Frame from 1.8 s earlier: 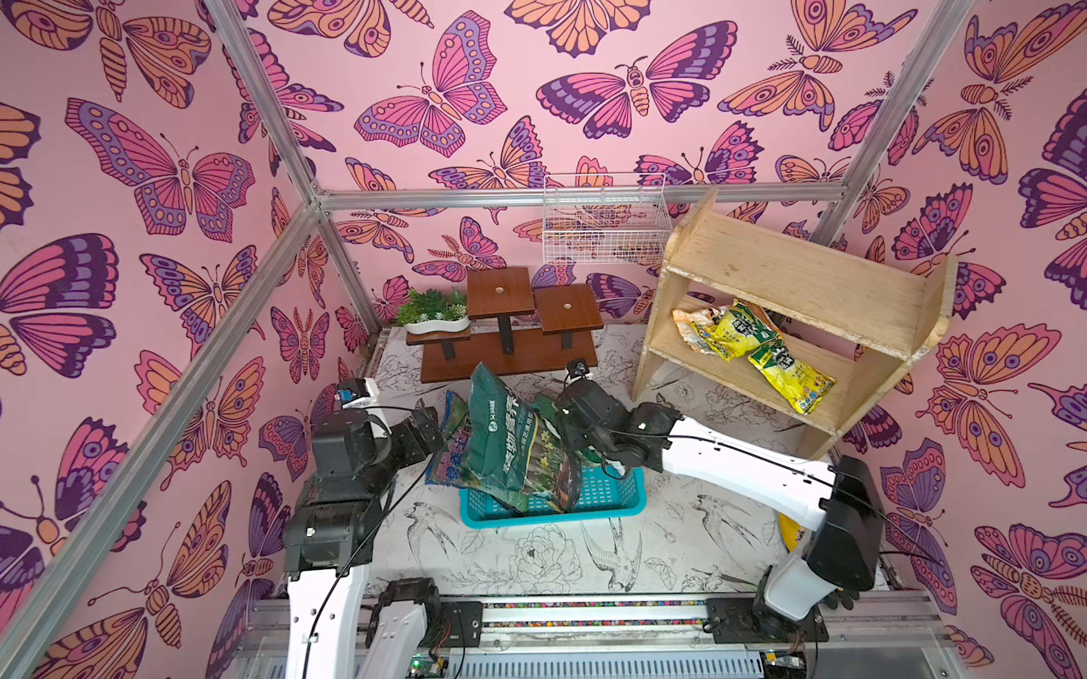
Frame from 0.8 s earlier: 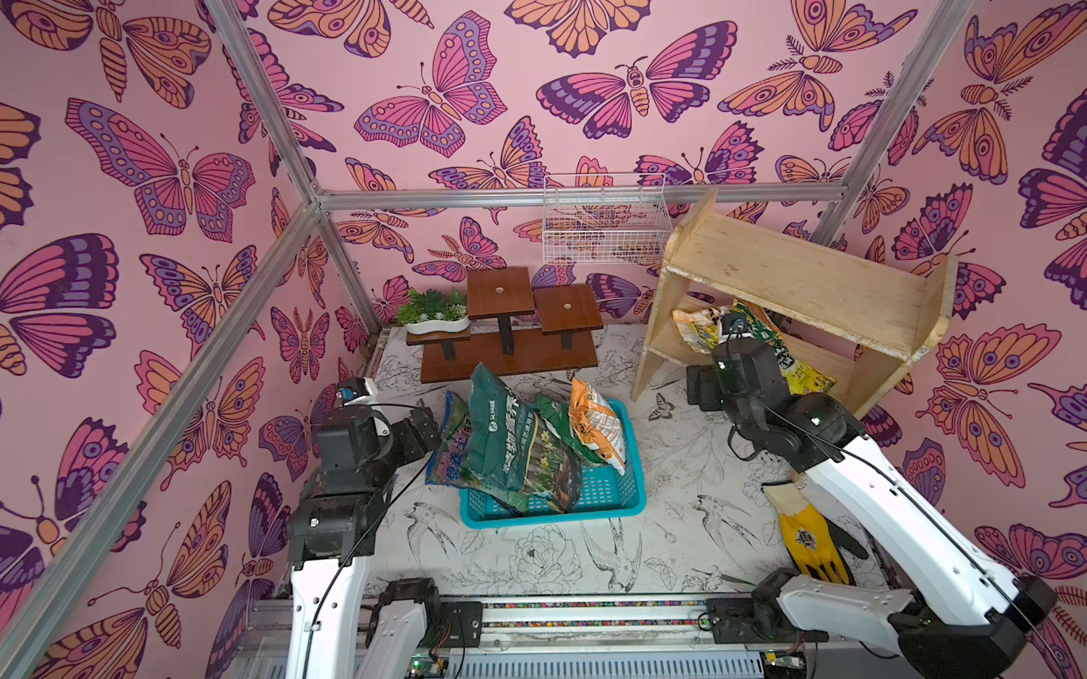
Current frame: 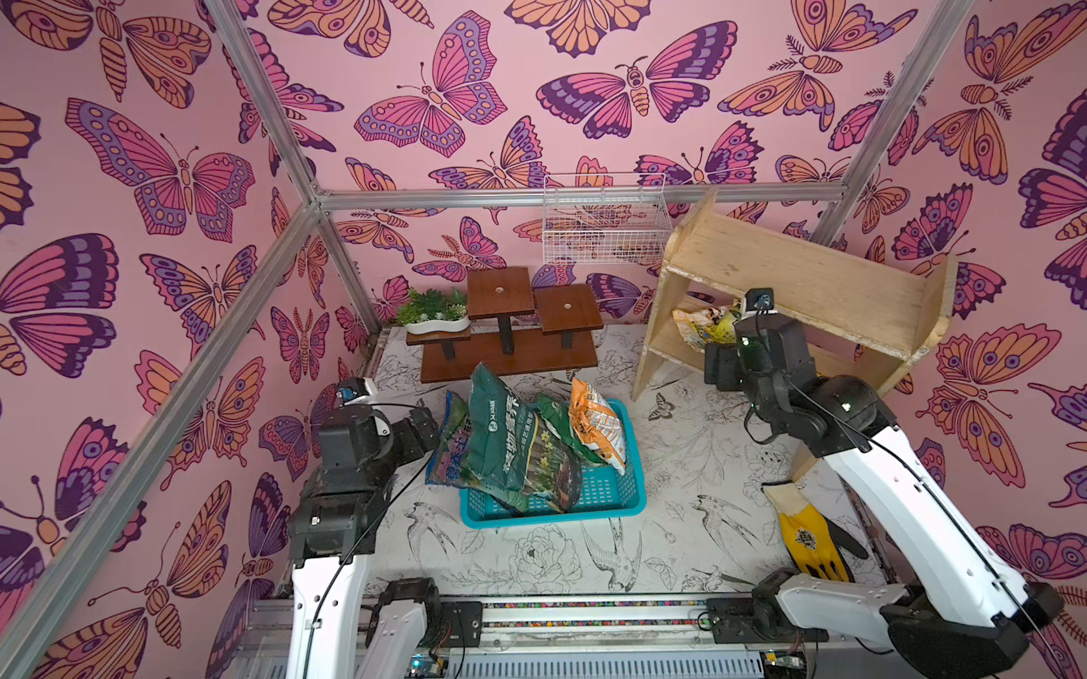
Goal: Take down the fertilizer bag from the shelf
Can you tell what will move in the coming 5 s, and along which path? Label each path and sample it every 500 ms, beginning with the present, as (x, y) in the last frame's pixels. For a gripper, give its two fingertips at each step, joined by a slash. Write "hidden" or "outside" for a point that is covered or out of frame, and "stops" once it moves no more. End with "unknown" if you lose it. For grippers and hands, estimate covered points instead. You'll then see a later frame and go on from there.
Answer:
right gripper: (708, 355)/(732, 345) (693, 353)/(717, 341) (689, 352)/(714, 340) (697, 363)/(722, 352) (682, 362)/(708, 350) (689, 341)/(713, 332) (691, 341)/(713, 329) (690, 340)/(711, 328) (700, 341)/(715, 330) stops

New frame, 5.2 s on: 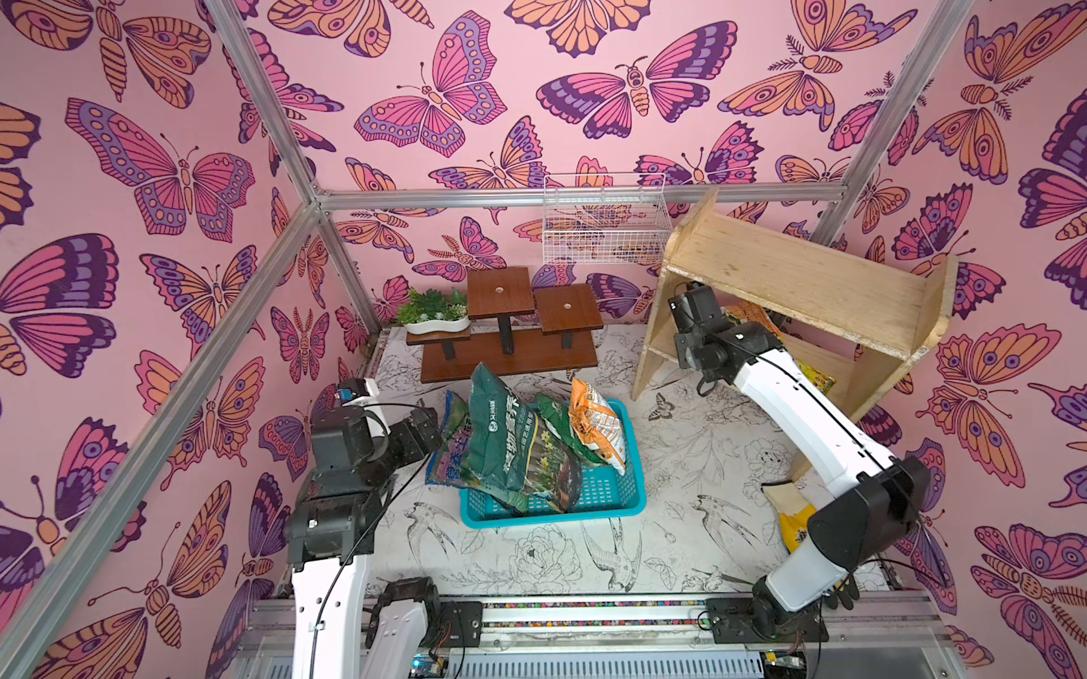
small yellow fertilizer bag: hidden (710, 360) (663, 407) (618, 436) (612, 451) (617, 465) (619, 477) (617, 483) stops
right gripper: (700, 336)/(707, 329) (713, 339)/(718, 334) (668, 390)/(672, 384) (622, 424)/(623, 418) (613, 438)/(615, 432) (619, 453)/(620, 446) (621, 463)/(623, 455) (624, 463)/(627, 447) (646, 426)/(648, 401) (667, 381)/(678, 360) (686, 344)/(701, 328)

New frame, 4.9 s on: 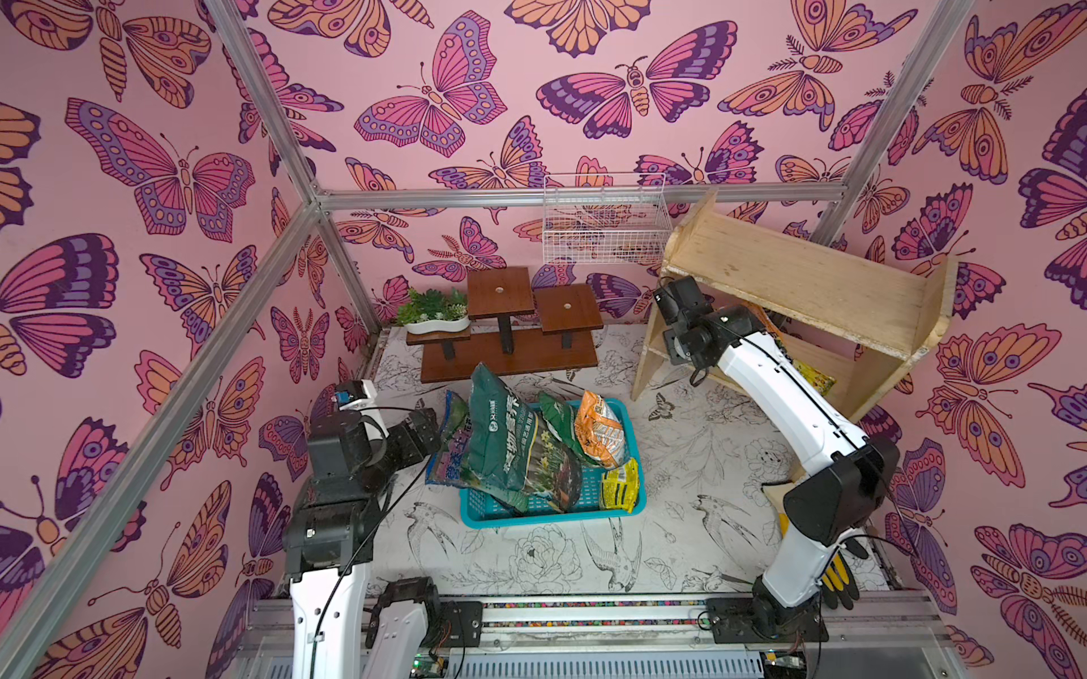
orange fertilizer bag with black lettering: (724, 329) (726, 329) (716, 333) (708, 359) (696, 383) (681, 383) (671, 359) (661, 352) (635, 385) (609, 426) (600, 439)
yellow and green fertilizer bag: (790, 373) (790, 373) hidden hidden (805, 394) (796, 389) (768, 380) hidden hidden hidden (768, 380)
light wooden shelf: (791, 326) (791, 326) (794, 326) (811, 334) (813, 343) (801, 339) (774, 328) stops
right gripper: (684, 345)/(701, 328) (690, 340)/(699, 332) (684, 338)/(690, 331) (688, 360)/(692, 353) (679, 385)/(682, 379) (653, 374)/(656, 367) (636, 344)/(641, 337) (638, 342)/(643, 335) (630, 369)/(635, 362) (615, 400)/(619, 393) (604, 419)/(607, 412)

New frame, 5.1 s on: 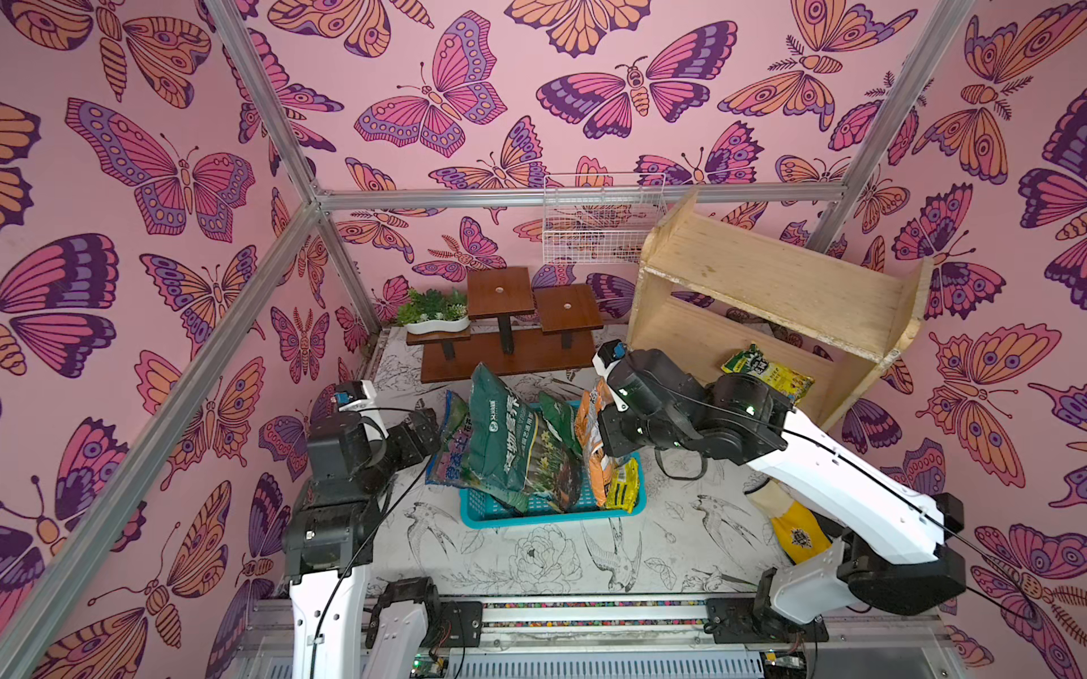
orange fertilizer bag with black lettering: (598, 441) (588, 456) (577, 467) stops
yellow and green fertilizer bag: (768, 380) (768, 380) (768, 380) (768, 380) (768, 380) (768, 380) (768, 380) (768, 380) hidden (690, 416) (658, 426)
right gripper: (601, 423)/(605, 416) (577, 435)/(581, 429) (554, 444)/(560, 437) (550, 441)/(557, 432) (555, 444)/(568, 430) (618, 418)/(635, 402) (722, 381)/(747, 368) (729, 373)/(743, 364) (727, 375)/(734, 368) (705, 407)/(711, 402) (661, 443)/(667, 438)

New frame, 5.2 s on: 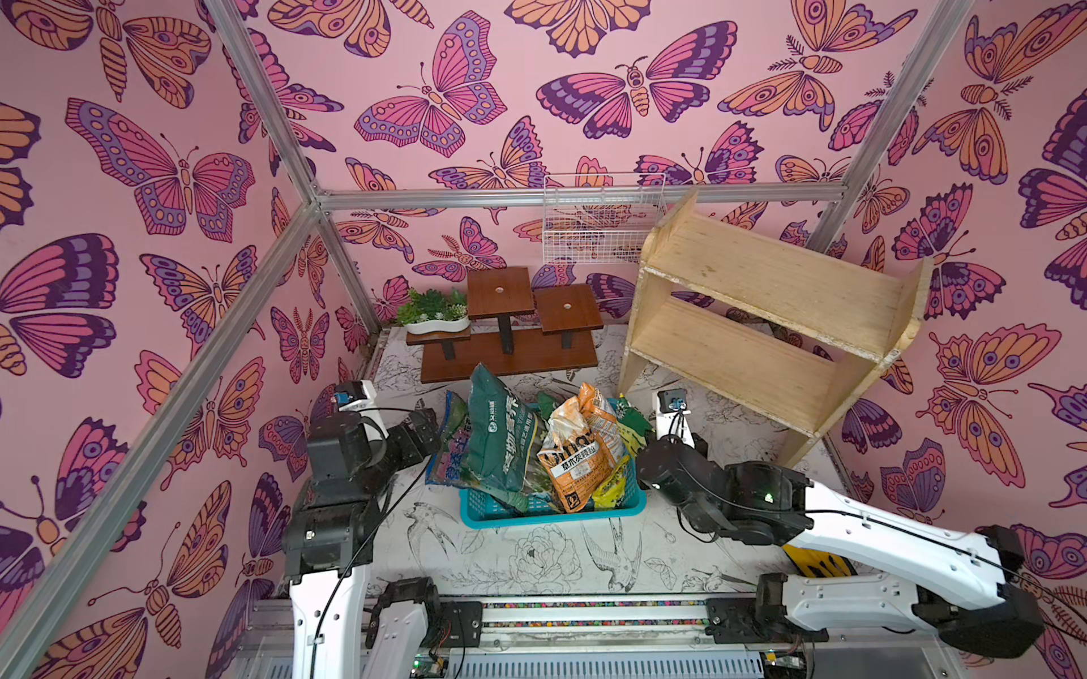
yellow and green fertilizer bag: (630, 435) (622, 444) (613, 453) (616, 459) (625, 463) (618, 470) stops
left gripper: (428, 409)/(442, 443) (428, 409)/(442, 443) (428, 409)/(442, 443) (428, 409)/(442, 443) (428, 409)/(442, 443) (428, 409)/(442, 443) (409, 420)/(428, 453) (374, 445)/(407, 470) (396, 467)/(425, 484) (406, 446)/(430, 458) (412, 425)/(434, 438)
right gripper: (637, 453)/(642, 448) (622, 463)/(628, 458) (608, 473)/(614, 468) (616, 477)/(622, 471) (638, 477)/(643, 470) (624, 489)/(632, 480) (618, 486)/(633, 478) (678, 462)/(714, 469) (678, 447)/(717, 447) (688, 433)/(724, 432) (700, 435)/(732, 432)

